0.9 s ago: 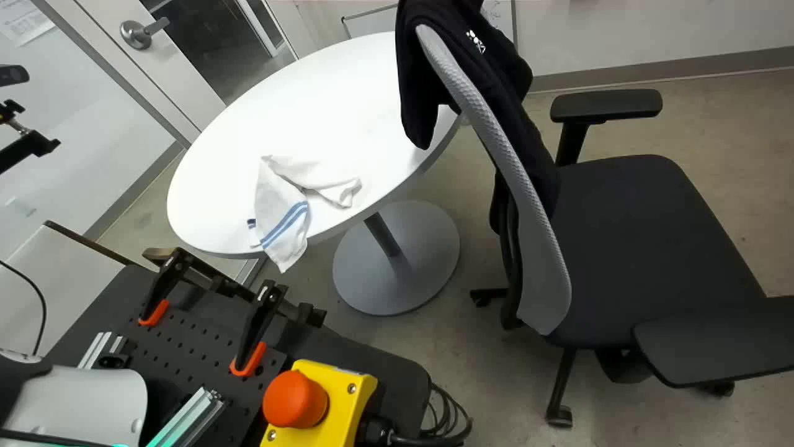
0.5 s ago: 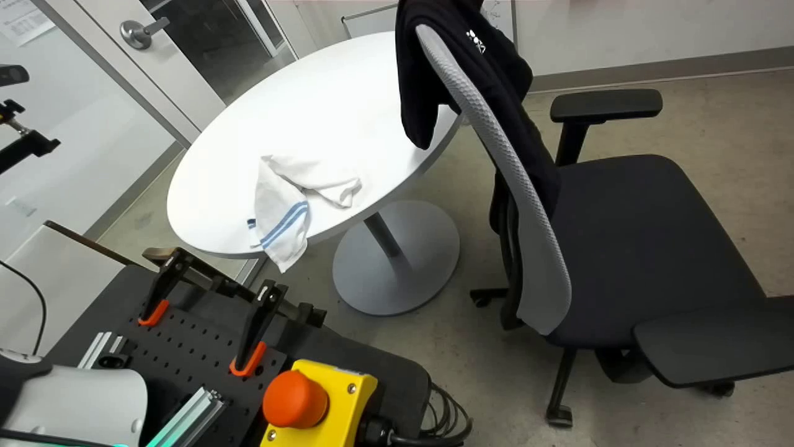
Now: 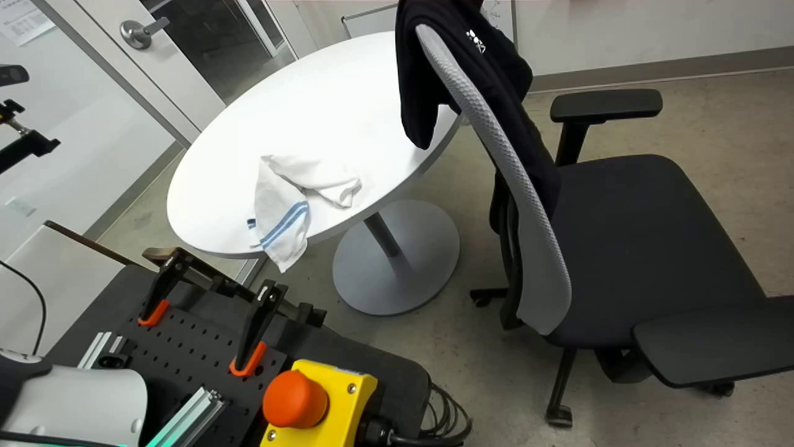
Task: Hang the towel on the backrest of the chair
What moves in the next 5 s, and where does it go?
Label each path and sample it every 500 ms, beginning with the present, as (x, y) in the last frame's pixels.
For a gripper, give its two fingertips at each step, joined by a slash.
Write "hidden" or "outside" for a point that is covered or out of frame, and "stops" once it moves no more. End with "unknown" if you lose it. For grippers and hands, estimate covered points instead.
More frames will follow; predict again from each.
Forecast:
gripper: outside outside (275, 54)/(270, 39) (320, 59)/(315, 46) (309, 88)/(307, 70) (325, 117)/(323, 95) (335, 146)/(332, 122) (339, 168)/(336, 146) (347, 179)/(345, 161) (352, 179)/(351, 174) (349, 164)/(349, 163)

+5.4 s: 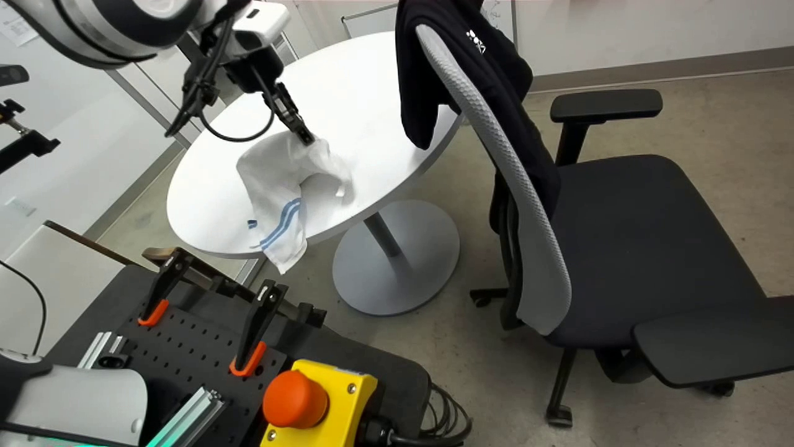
white towel with blue stripes: (287, 190) (296, 132) (305, 73) (207, 60) (256, 32) (293, 44) (350, 50) (380, 55) (408, 57) (435, 58) (447, 62)
gripper: (312, 142)/(312, 142) (269, 96)/(268, 95) outside outside outside outside outside outside outside outside outside

